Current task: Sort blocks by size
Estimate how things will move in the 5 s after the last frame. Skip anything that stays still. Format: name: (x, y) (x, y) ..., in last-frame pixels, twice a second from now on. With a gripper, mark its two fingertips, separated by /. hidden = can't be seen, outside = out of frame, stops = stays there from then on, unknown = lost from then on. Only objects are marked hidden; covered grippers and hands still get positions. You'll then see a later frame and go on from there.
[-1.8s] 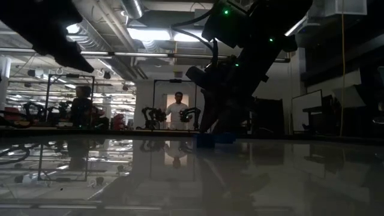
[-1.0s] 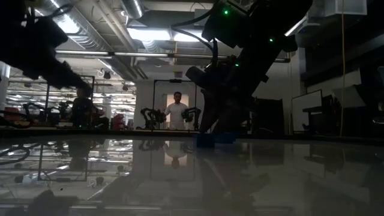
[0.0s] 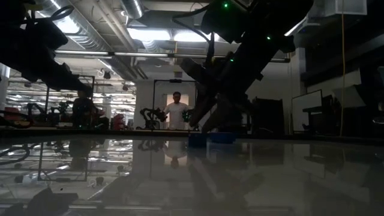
blue block: (197, 140) (197, 140) (194, 140) (190, 140) (187, 140) (185, 140) (185, 140) (185, 140) (185, 140) (188, 140) (211, 99)
robot's right gripper: (192, 121)/(202, 127) (185, 115)/(207, 127) (184, 128)/(210, 141) (194, 132)/(202, 136) (194, 131)/(196, 132) (183, 102)/(190, 104) (172, 107)/(188, 113) (173, 119)/(189, 123) (172, 131)/(189, 132) (175, 137)/(192, 138) (196, 117)/(208, 115)

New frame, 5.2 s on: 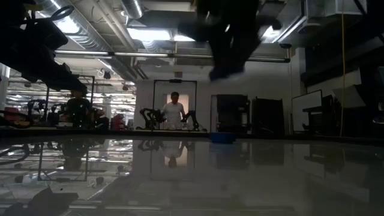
blue block: (226, 71) (290, 11) hidden hidden hidden hidden hidden hidden hidden hidden hidden
blue block: (223, 138) (223, 138) (223, 138) (223, 138) (223, 138) (223, 138) (223, 138) (223, 138) (224, 138) (232, 135) (279, 62)
robot's right gripper: (219, 77)/(230, 74) (279, 9)/(289, 14) outside outside (294, 15)/(312, 23) (226, 73)/(242, 75) (214, 111)/(230, 110) (215, 123)/(229, 122) (216, 134)/(231, 134) (224, 132)/(231, 132) (268, 62)/(275, 63)

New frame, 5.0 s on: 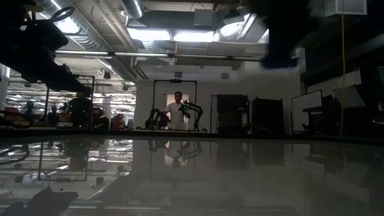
robot's left gripper: (85, 91)/(79, 87) (85, 91)/(79, 87) (85, 91)/(79, 87) (85, 91)/(79, 87) (85, 91)/(79, 87) (86, 87)/(79, 82) (88, 73)/(81, 66) (88, 77)/(82, 70) stops
robot's right gripper: (268, 62)/(275, 63) outside outside outside outside outside outside/(264, 11) (277, 37)/(264, 53) (307, 42)/(289, 59) (321, 48)/(302, 64) (318, 43)/(302, 59)

